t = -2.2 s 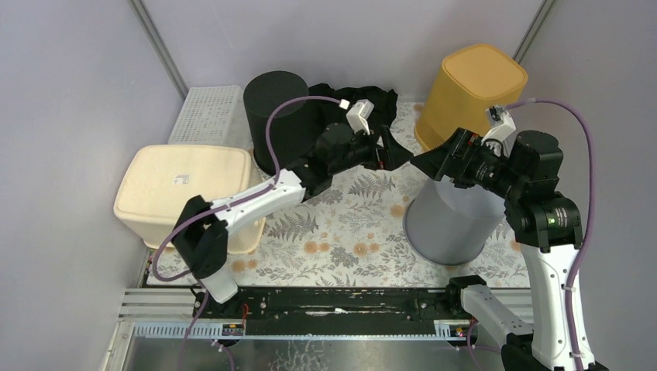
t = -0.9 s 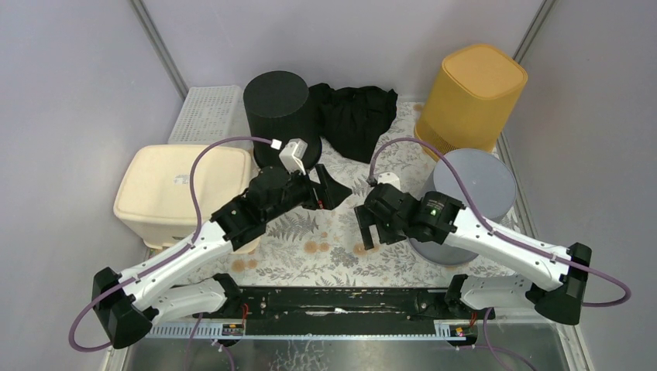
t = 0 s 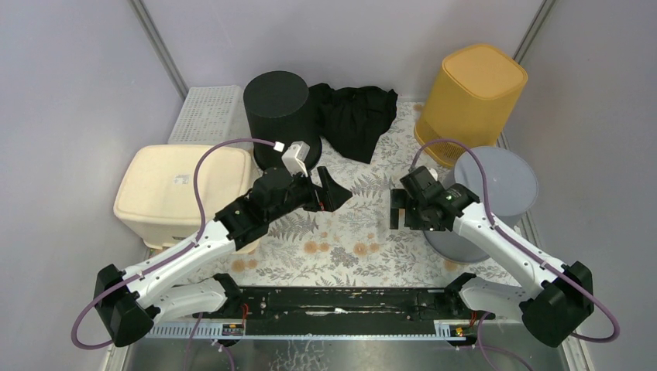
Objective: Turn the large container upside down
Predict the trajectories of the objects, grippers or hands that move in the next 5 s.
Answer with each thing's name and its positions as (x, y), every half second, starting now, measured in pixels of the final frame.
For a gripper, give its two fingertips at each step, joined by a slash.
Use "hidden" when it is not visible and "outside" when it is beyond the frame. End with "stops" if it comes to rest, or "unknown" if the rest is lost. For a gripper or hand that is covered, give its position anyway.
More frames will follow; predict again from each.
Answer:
black round bin: (282, 123) (282, 123) (282, 123) (282, 123) (282, 123) (287, 121) (317, 113) (355, 111) stops
robot's left gripper: (328, 190)/(351, 192) (319, 180)/(344, 180) (268, 138)/(295, 130) (238, 138)/(264, 124) (223, 136)/(247, 119) (219, 124)/(241, 106) (263, 122)/(285, 108) (303, 133)/(325, 124) (288, 105)/(312, 95) (233, 123)/(259, 115) (216, 137)/(242, 131)
robot's right gripper: (394, 225)/(425, 226) (389, 193)/(419, 196) (346, 163)/(374, 163) (327, 162)/(354, 160) (326, 177)/(351, 173) (333, 186)/(358, 182) (335, 187)/(360, 183) (339, 187)/(365, 182) (330, 207)/(354, 201) (267, 246)/(285, 227) (223, 257)/(237, 238)

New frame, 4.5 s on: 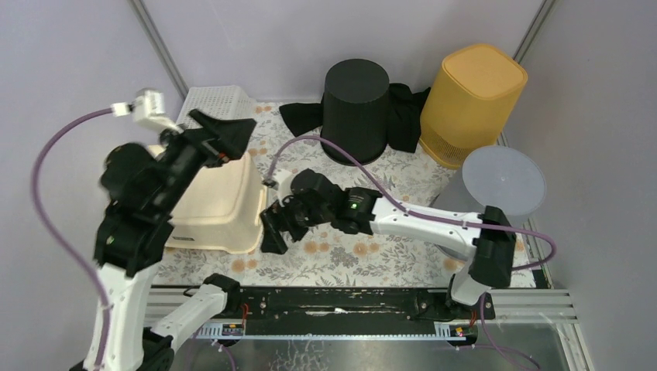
large cream basket: (190, 198) (190, 196) (191, 192) (207, 189) (231, 185) (254, 195) (259, 199) (259, 199) (259, 198) (260, 189) (271, 152)
robot's left gripper: (228, 125)/(254, 118) (216, 137)/(242, 130) (218, 138)/(243, 131) (235, 152)/(261, 144) (248, 169)/(274, 161) (248, 178)/(274, 169) (245, 205)/(270, 195) (244, 227)/(259, 221) (242, 245)/(258, 239) (247, 255)/(263, 247) (272, 214)/(287, 207)
robot's right gripper: (262, 248)/(279, 229) (222, 259)/(236, 239) (219, 253)/(235, 232) (242, 192)/(264, 183) (283, 158)/(307, 154) (318, 176)/(343, 174) (322, 160)/(347, 156) (317, 177)/(339, 172) (316, 186)/(336, 180) (315, 188)/(335, 182) (320, 192)/(341, 186)

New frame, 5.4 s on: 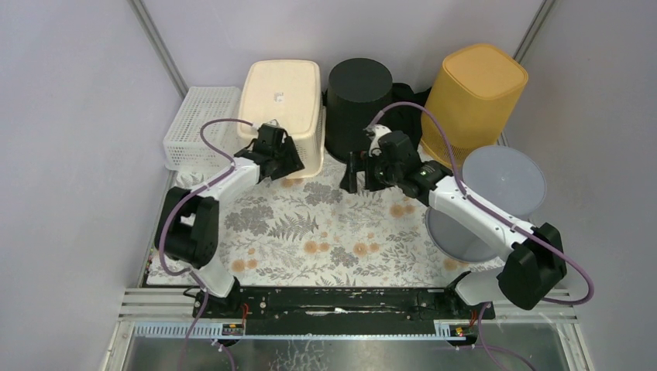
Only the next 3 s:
grey round bin: (486, 203) (506, 205) (521, 207) (528, 208) (535, 208) stops
robot's left gripper: (285, 171)/(300, 165) (282, 159)/(306, 150) (246, 172)/(270, 159) (221, 180)/(246, 167) (223, 186)/(249, 178) (226, 178)/(252, 172) (227, 177)/(253, 172)
robot's right gripper: (342, 184)/(367, 181) (391, 197)/(418, 203) (422, 190)/(448, 203) (429, 186)/(455, 194) (443, 178)/(470, 188) (438, 187)/(466, 194) (434, 180)/(462, 185)

